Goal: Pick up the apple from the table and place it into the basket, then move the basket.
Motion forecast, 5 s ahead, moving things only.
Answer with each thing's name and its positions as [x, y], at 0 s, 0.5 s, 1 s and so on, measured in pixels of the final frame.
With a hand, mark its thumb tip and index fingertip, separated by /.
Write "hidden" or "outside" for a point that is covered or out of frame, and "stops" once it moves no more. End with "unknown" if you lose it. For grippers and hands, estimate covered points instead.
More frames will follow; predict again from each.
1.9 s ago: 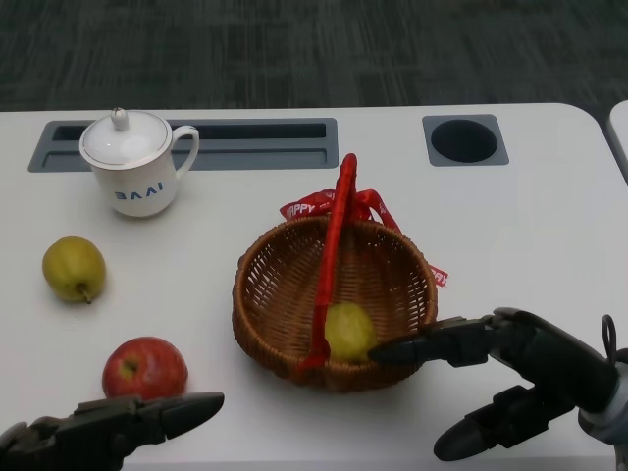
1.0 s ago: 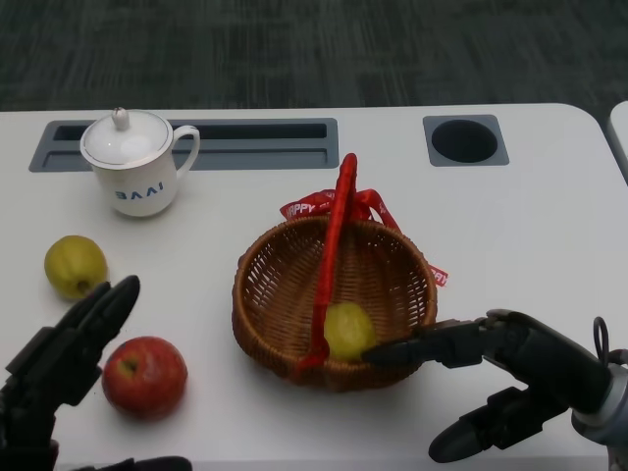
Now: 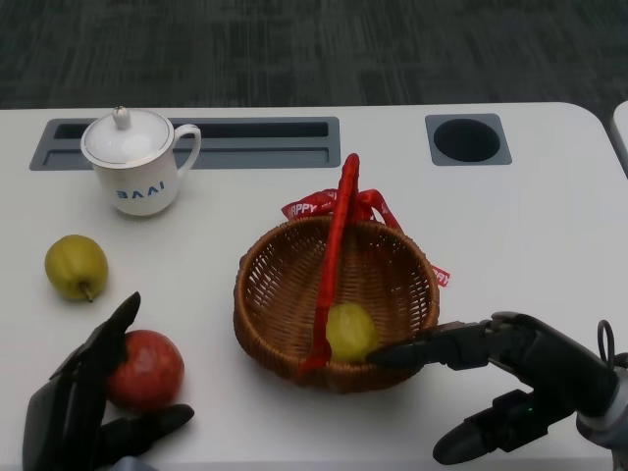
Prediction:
red apple: [142, 371] [146, 354] [157, 316] [187, 245] [264, 250] [300, 274] [302, 293] [300, 300] [306, 304] [311, 308] [327, 312]
wicker basket with red handle: [336, 299] [336, 299] [336, 299] [336, 299] [336, 299] [334, 297] [335, 297] [338, 299] [346, 301] [354, 302] [371, 302]
yellow-green pear: [348, 334] [348, 334] [348, 334] [348, 334] [348, 334] [350, 334] [353, 334] [358, 336] [366, 338] [375, 339] [394, 339]
left robot hand: [193, 411]/[138, 292] [198, 394]/[137, 280] [212, 362]/[146, 242] [241, 307]/[185, 162] [294, 309]/[272, 174] [307, 311]/[294, 176] [298, 304]/[279, 163] [289, 298]/[267, 156] [266, 324]/[249, 189] [243, 349]/[231, 222] [230, 365]/[221, 244]
right robot hand: [433, 456]/[366, 358] [434, 454]/[367, 358] [433, 455]/[367, 361] [430, 452]/[365, 368] [428, 458]/[365, 376] [428, 461]/[366, 380] [437, 435]/[374, 355] [444, 393]/[385, 320] [414, 355]/[391, 314] [385, 316]/[398, 308] [379, 293]/[413, 304]

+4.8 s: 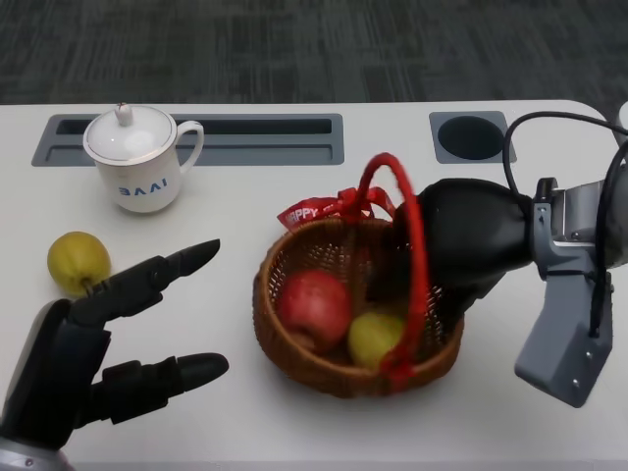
red apple: [314, 310] [346, 315] [345, 321] [343, 323] [343, 323] [343, 323] [340, 319] [334, 313] [329, 307] [327, 249] [361, 199]
wicker basket with red handle: [359, 302] [389, 302] [387, 303] [386, 303] [386, 303] [386, 303] [383, 302] [379, 299] [375, 297] [369, 253] [397, 211]
yellow-green pear: [380, 340] [416, 336] [416, 332] [414, 332] [414, 332] [414, 332] [409, 331] [401, 329] [393, 327] [384, 279] [400, 239]
left robot hand: [229, 364]/[220, 241] [232, 367]/[222, 247] [236, 361]/[226, 243] [237, 343]/[231, 237] [236, 338]/[231, 236] [238, 333]/[233, 233] [238, 333]/[231, 235] [235, 336]/[226, 239] [232, 339]/[221, 244] [229, 354]/[217, 259] [227, 372]/[215, 277]
right robot hand: [368, 293]/[401, 304] [396, 293]/[432, 303] [375, 278]/[405, 272] [365, 251]/[378, 209] [397, 226]/[396, 169] [409, 271]/[397, 213] [403, 295]/[399, 249] [391, 293]/[407, 265] [379, 291]/[415, 282] [379, 250]/[420, 255] [403, 210]/[443, 210]

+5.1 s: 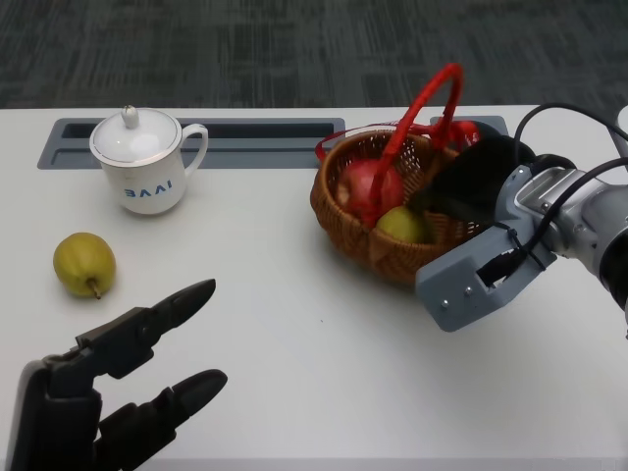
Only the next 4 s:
red apple: [369, 190] [420, 179] [471, 167] [502, 157] [458, 155] [440, 157] stops
wicker basket with red handle: [404, 204] [437, 188] [469, 172] [486, 162] [459, 170] stops
yellow-green pear: [404, 233] [430, 211] [455, 190] [467, 178] [439, 195] [435, 199] stops
left robot hand: [227, 376]/[215, 281] [215, 410]/[206, 335] [204, 444]/[198, 389] [200, 469]/[196, 422] [221, 469]/[213, 381] [228, 457]/[218, 360] [223, 434]/[212, 338] [209, 409]/[199, 315] [194, 384]/[185, 291]
right robot hand: [408, 203]/[448, 201] [437, 188]/[475, 196] [466, 172]/[502, 191] [482, 162]/[516, 188] [451, 158]/[500, 182] [448, 136]/[514, 160] [446, 175]/[492, 175] [412, 300]/[409, 245] [378, 425]/[325, 314]

